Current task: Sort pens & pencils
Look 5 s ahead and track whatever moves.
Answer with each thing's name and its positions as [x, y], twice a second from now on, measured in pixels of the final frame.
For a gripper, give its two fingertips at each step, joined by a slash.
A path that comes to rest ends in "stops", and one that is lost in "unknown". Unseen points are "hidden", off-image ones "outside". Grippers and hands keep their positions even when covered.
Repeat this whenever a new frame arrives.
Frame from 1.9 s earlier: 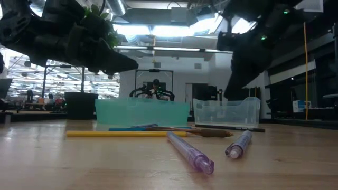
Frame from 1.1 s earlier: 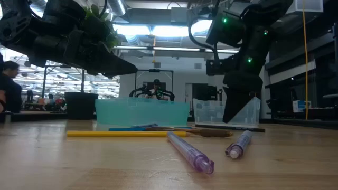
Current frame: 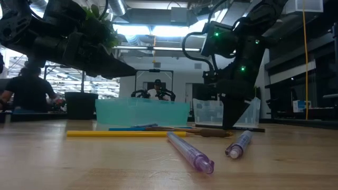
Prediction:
black pencil: [230, 128] [230, 128] [228, 128] [223, 126] [218, 124] [209, 113] [194, 90] [182, 70] [174, 55] [171, 51] [171, 51]
robot's left gripper: [137, 73]/[134, 71] [136, 74]/[134, 73] [136, 74]/[134, 73] [136, 74]/[134, 73] [136, 74]/[134, 73] [136, 74]/[134, 73] [137, 74]/[135, 73] [141, 61]/[141, 59] [151, 45]/[151, 42] [162, 45]/[162, 42] [164, 40]/[164, 37]
robot's right gripper: [226, 138]/[229, 136] [225, 138]/[227, 137] [226, 138]/[226, 137] [225, 138]/[225, 137] [218, 130]/[219, 130] [203, 121]/[203, 121] [190, 89]/[190, 89] [180, 68]/[180, 69] [172, 54]/[172, 54] stops

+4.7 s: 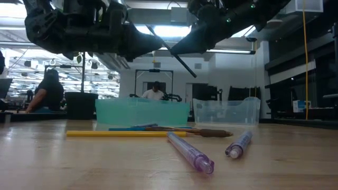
black pencil: [171, 51] [171, 51] [172, 52] [169, 56] [163, 63] [153, 65] [147, 73] [145, 79] [142, 85] [134, 91] hidden
robot's left gripper: [162, 45]/[162, 42] [166, 38]/[166, 35] [166, 39]/[166, 39] [165, 46]/[165, 46] [159, 49]/[159, 49] [152, 54]/[152, 54] [148, 68]/[149, 68] [146, 73]/[146, 73] [146, 74]/[147, 74] [147, 73]/[148, 73] [154, 62]/[155, 62]
robot's right gripper: [171, 52]/[171, 52] [171, 52]/[171, 52] [171, 52]/[172, 53] [172, 52]/[172, 54] [189, 70]/[191, 69] [201, 82]/[202, 80] stops

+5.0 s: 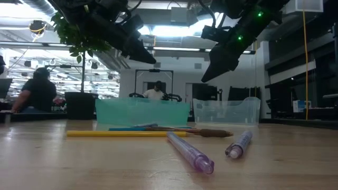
robot's left gripper: [154, 62]/[155, 62] [138, 81]/[139, 81] [113, 87]/[113, 87] [88, 91]/[88, 91] [88, 90]/[88, 90] [93, 100]/[93, 100] [90, 88]/[90, 88] [98, 70]/[98, 70] [101, 69]/[101, 69] [124, 69]/[123, 69] [136, 70]/[136, 70]
robot's right gripper: [203, 83]/[205, 80] [208, 91]/[210, 88] [204, 87]/[206, 84] [204, 88]/[206, 85] [204, 87]/[206, 84] [203, 87]/[205, 84] [204, 87]/[206, 84] [204, 88]/[205, 85] [203, 88]/[204, 86] [206, 91]/[205, 91] [239, 58]/[238, 59]

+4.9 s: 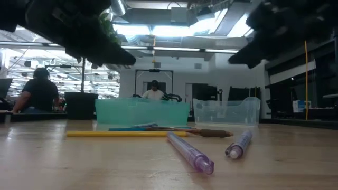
yellow pencil: [126, 134] [126, 134] [126, 134] [126, 134] [126, 134] [126, 134] [125, 134] [120, 134] [120, 134] [115, 134] [113, 132]
robot's left gripper: [135, 63]/[135, 63] [147, 67]/[147, 66] [138, 72]/[138, 67] [132, 96]/[131, 93] [133, 108]/[132, 106] [129, 134]/[128, 135] [117, 143]/[117, 144] [112, 145]/[112, 145] [114, 145]/[113, 145] [116, 132]/[116, 132] [112, 131]/[112, 131]
robot's right gripper: [230, 63]/[229, 63] [251, 49]/[249, 50] [252, 52]/[249, 55] [251, 53]/[247, 56] [251, 53]/[248, 56] [252, 55]/[248, 58] [252, 55]/[248, 58] [252, 57]/[249, 60] stops

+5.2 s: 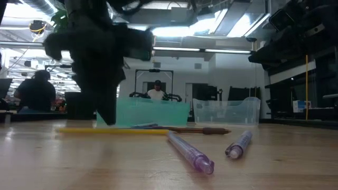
robot's left gripper: [112, 123]/[112, 123] [119, 103]/[119, 103] [131, 104]/[131, 105] [127, 128]/[126, 130] [115, 134]/[114, 136] [110, 142]/[109, 145] [110, 144]/[110, 144] [111, 143]/[111, 143] [114, 131]/[114, 131] [119, 119]/[119, 119] [119, 116]/[119, 116]

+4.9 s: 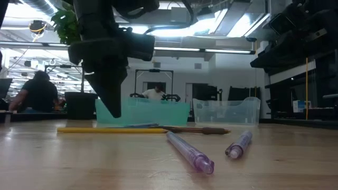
robot's left gripper: [118, 116]/[118, 116] [122, 115]/[121, 116] [109, 132]/[108, 134] [109, 130]/[107, 132] [105, 129]/[102, 132] [110, 117]/[107, 120] [112, 120]/[111, 122] [103, 139]/[101, 141] [104, 140]/[103, 141] stops
robot's right gripper: [255, 65]/[251, 67] [255, 65]/[251, 67] [255, 66]/[252, 68] [255, 66]/[252, 68] [256, 68]/[252, 70] [257, 70]/[253, 72] [258, 72]/[254, 74] stops

